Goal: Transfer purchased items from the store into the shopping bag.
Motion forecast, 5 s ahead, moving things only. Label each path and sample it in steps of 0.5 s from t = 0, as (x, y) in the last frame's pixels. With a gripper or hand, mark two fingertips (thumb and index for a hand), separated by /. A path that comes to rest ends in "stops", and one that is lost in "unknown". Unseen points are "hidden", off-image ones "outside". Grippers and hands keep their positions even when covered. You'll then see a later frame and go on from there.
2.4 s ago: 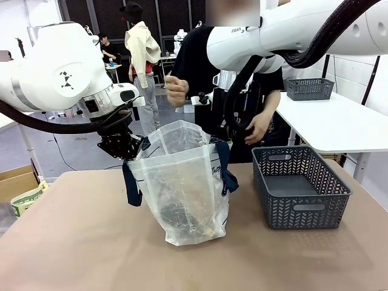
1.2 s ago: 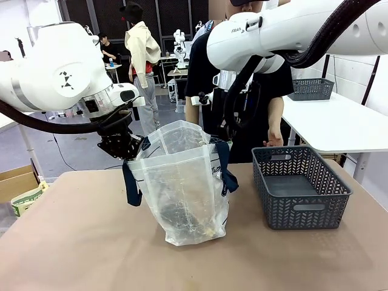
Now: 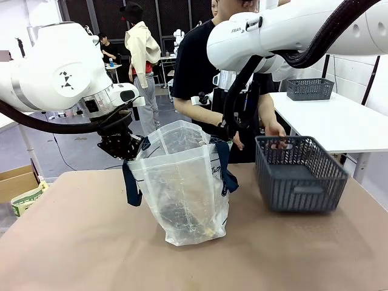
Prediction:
translucent shopping bag with navy handles: (181, 184) (181, 184) (181, 184) (181, 183) (182, 182) (182, 181) (184, 180) (185, 178) (185, 175) (185, 172) (184, 170)
dark gray perforated plastic basket: (299, 175) (307, 134) (312, 114) (321, 103) (342, 108) (354, 112) stops
hand on the left: (242, 141)/(243, 149) (268, 116)/(274, 129) (287, 105)/(295, 115) (306, 99)/(315, 106) (330, 103)/(340, 110) (334, 110)/(342, 116) (307, 123)/(310, 129) (279, 135)/(277, 141) (271, 143)/(267, 148) (266, 147)/(261, 152) (263, 149)/(259, 154)
hand on the right: (283, 136)/(278, 147) (277, 109)/(278, 118) (283, 97)/(287, 105) (293, 93)/(300, 100) (313, 104)/(316, 111) (320, 108)/(321, 115) (310, 103)/(310, 110) (299, 99)/(299, 105) (279, 109)/(280, 117) outside outside
robot's left gripper: (135, 168)/(134, 168) (135, 168)/(134, 168) (135, 168)/(134, 168) (135, 168)/(134, 168) (135, 167)/(135, 167) (142, 157)/(142, 157) (161, 153)/(160, 153) (164, 151)/(164, 151) (169, 149)/(168, 149) (178, 143)/(177, 143) (180, 144)/(179, 144)
robot's right gripper: (225, 153)/(225, 153) (225, 153)/(225, 153) (225, 153)/(225, 153) (225, 153)/(225, 153) (224, 153)/(224, 153) (208, 146)/(208, 146) (194, 143)/(194, 143) (190, 143)/(189, 143) (187, 143)/(187, 143) (182, 137)/(181, 137) (180, 137)/(180, 137)

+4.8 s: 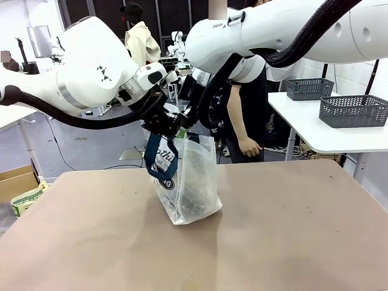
translucent shopping bag with navy handles: (184, 170) (185, 170) (184, 167) (181, 161) (181, 160) (182, 161) (182, 161) (181, 162) (178, 166) (173, 169) (174, 168)
dark gray perforated plastic basket: (310, 89) (310, 89) (310, 89) (310, 89) (310, 89) (312, 88) (322, 89) (331, 95) (332, 99) stops
hand on the left: (262, 149)/(258, 153) (265, 150)/(261, 155) (267, 153)/(263, 158) (270, 156)/(265, 160) (271, 154)/(267, 159) (271, 151)/(267, 156) (272, 150)/(268, 155) (271, 150)/(268, 155) (267, 150)/(263, 155) (261, 150)/(257, 155) (259, 152)/(255, 157)
second person's hand: outside outside outside outside (294, 81)/(291, 90) (297, 80)/(294, 91) (304, 80)/(302, 92) (312, 87)/(310, 99) (308, 89)/(305, 99) (297, 87)/(293, 95) outside
robot's left gripper: (179, 143)/(179, 143) (180, 146)/(179, 146) (179, 142)/(178, 142) (176, 141)/(175, 141) (179, 138)/(178, 138) (179, 140)/(178, 140) (179, 140)/(178, 140) (178, 141)/(178, 141) (170, 137)/(170, 137) (161, 143)/(160, 143) (161, 141)/(161, 141)
robot's right gripper: (181, 137)/(181, 137) (181, 138)/(181, 138) (180, 137)/(180, 137) (174, 131)/(174, 131) (174, 130)/(174, 130) (175, 132)/(175, 132) (175, 132)/(174, 132) (175, 132)/(174, 132) (167, 130)/(167, 130) (166, 133)/(166, 132) (166, 137)/(165, 137)

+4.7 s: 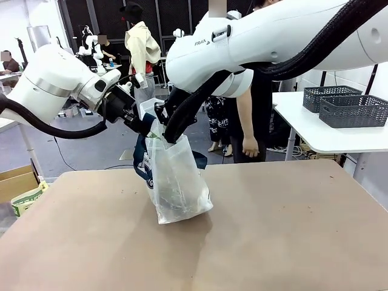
translucent shopping bag with navy handles: (173, 169) (175, 167) (175, 170) (173, 172) (171, 173) (169, 172) (166, 172) (165, 172) (165, 172) (165, 171) (162, 173)
hand on the left: (259, 151)/(255, 156) (259, 153)/(255, 158) (260, 152)/(256, 156) (263, 152)/(259, 157) (260, 151)/(257, 156) (247, 145)/(247, 152) (235, 140)/(237, 148) (229, 135)/(232, 145) (230, 137)/(234, 144) stops
robot's left gripper: (159, 143)/(159, 143) (163, 140)/(163, 140) (162, 142)/(162, 142) (163, 141)/(162, 141) (157, 131)/(156, 132) (154, 127)/(150, 129) (137, 119)/(126, 124) (120, 130)/(103, 138) (123, 132)/(106, 143) (135, 121)/(122, 136) (151, 115)/(139, 131)
robot's right gripper: (165, 135)/(164, 134) (167, 137)/(167, 137) (167, 138)/(167, 138) (167, 138)/(167, 138) (167, 138)/(167, 138) (166, 138)/(166, 138) (167, 139)/(166, 138) (167, 139)/(166, 139) (165, 140)/(165, 140) (165, 141)/(165, 141) (159, 141)/(158, 141)

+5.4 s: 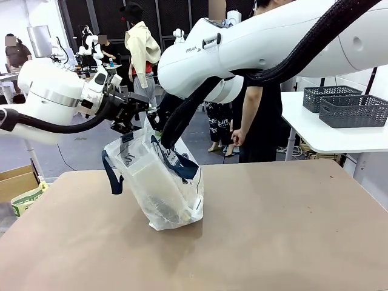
hand on the left: (232, 138)/(235, 144) (232, 138)/(235, 144) (231, 138)/(235, 144) (231, 139)/(235, 145) (232, 141)/(235, 147) (232, 143)/(236, 149) (232, 144)/(236, 151) (260, 149)/(258, 153) (267, 149)/(268, 153) (265, 150)/(269, 154) (266, 152)/(271, 156)
robot's left gripper: (158, 114)/(145, 131) (139, 111)/(123, 128) (135, 125)/(118, 142) (140, 123)/(124, 141) (150, 127)/(134, 145) (132, 137)/(114, 148) (141, 138)/(123, 149) (145, 130)/(129, 146) (153, 120)/(138, 137) (157, 119)/(143, 137) (160, 117)/(146, 135)
robot's right gripper: (156, 140)/(156, 139) (157, 140)/(157, 140) (158, 141)/(157, 141) (158, 141)/(158, 141) (158, 142)/(157, 142) (157, 142)/(157, 142) (157, 142)/(156, 142) (155, 143)/(155, 143) (155, 145)/(154, 145) (153, 146)/(153, 146) (152, 149)/(152, 149)

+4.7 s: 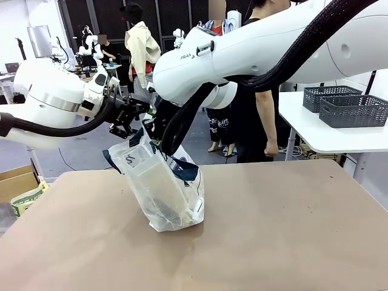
translucent shopping bag with navy handles: (161, 181) (161, 181) (162, 182) (162, 182) (161, 182) (160, 182) (160, 182) (160, 182) (161, 180) (148, 170) (126, 155)
robot's left gripper: (158, 117)/(144, 135) (163, 121)/(148, 138) (165, 129)/(149, 143) (164, 131)/(153, 141) (161, 132)/(156, 136) (154, 134)/(154, 134) (153, 133)/(152, 133) (152, 134)/(152, 134) (151, 134)/(151, 134) (146, 124)/(146, 124) (144, 111)/(144, 111)
robot's right gripper: (152, 147)/(152, 147) (152, 149)/(152, 149) (152, 149)/(151, 149) (152, 149)/(151, 149) (151, 148)/(151, 148) (149, 147)/(149, 147) (149, 146)/(148, 146) (151, 143)/(143, 143) (161, 129)/(138, 127) (210, 131)/(182, 132) (252, 149)/(225, 154)

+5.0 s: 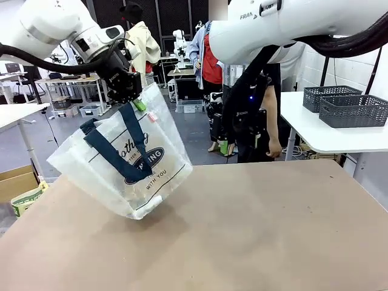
translucent shopping bag with navy handles: (126, 155) (125, 158) (123, 160) (97, 163) (67, 162) (46, 164) (41, 170) (43, 175) (34, 176) (22, 176) (15, 183)
hand on the left: (268, 153)/(273, 157) (268, 153)/(272, 157) (267, 153)/(272, 157) (267, 153)/(272, 157) (267, 153)/(272, 157) (268, 153)/(273, 157) (268, 153)/(273, 157) (268, 154)/(274, 157) (271, 156)/(280, 159) stops
robot's left gripper: (144, 111)/(144, 111) (147, 114)/(147, 114) (142, 119)/(142, 119) (117, 113)/(117, 113) (82, 114)/(81, 114) (51, 115)/(50, 115) (53, 118)/(52, 119) (47, 125)/(47, 125) (32, 126)/(31, 126) (11, 125)/(10, 125) (7, 134)/(6, 134)

